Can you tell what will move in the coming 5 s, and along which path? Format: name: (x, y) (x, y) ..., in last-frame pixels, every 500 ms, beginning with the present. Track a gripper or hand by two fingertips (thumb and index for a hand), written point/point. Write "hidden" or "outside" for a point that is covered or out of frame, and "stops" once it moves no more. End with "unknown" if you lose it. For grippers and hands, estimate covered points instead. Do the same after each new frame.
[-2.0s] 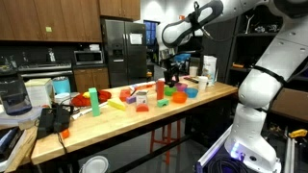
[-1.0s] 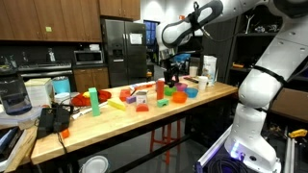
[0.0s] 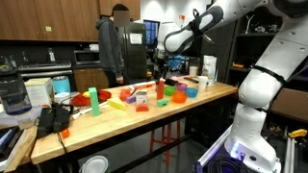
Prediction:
person's hand: (122, 82)/(121, 84) (146, 80)/(145, 82) outside outside outside outside outside outside outside outside outside
gripper: (164, 80)/(158, 85) (158, 78)/(150, 82) (161, 79)/(150, 80) (163, 80)/(151, 80) (165, 82)/(152, 81) (164, 80)/(152, 78) (165, 80)/(153, 78) (166, 81)/(154, 79) (166, 81)/(153, 79) (164, 82)/(153, 77) (165, 82)/(155, 76)

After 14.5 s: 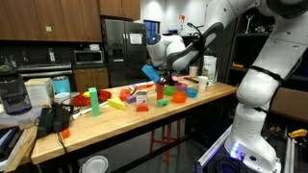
gripper: (169, 84)/(161, 77) (169, 84)/(161, 77) (169, 84)/(161, 77) (169, 84)/(161, 77) (169, 84)/(161, 77) (169, 84)/(161, 77) (169, 84)/(161, 77) (169, 80)/(162, 72) (167, 74)/(159, 66) (170, 81)/(161, 74) (172, 83)/(164, 76)

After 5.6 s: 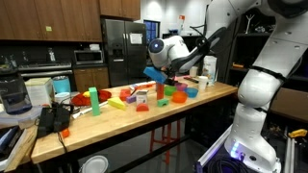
gripper: (169, 78)/(160, 71) (170, 77)/(159, 74) (173, 81)/(161, 79) (173, 81)/(162, 80) (173, 83)/(162, 80) (170, 79)/(158, 77) (167, 76)/(155, 77) (172, 80)/(160, 82) (175, 84)/(163, 86) (169, 80)/(157, 82) (167, 78)/(155, 81)

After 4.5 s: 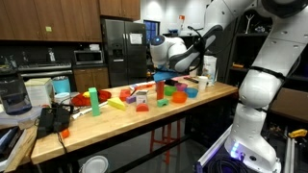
gripper: (169, 80)/(157, 83) (167, 78)/(155, 81) (167, 77)/(155, 80) (165, 73)/(155, 79) (172, 79)/(161, 85) (174, 82)/(163, 87) (173, 82)/(161, 87) (181, 84)/(168, 89) (179, 83)/(167, 87) (171, 74)/(161, 81) (166, 72)/(157, 80)

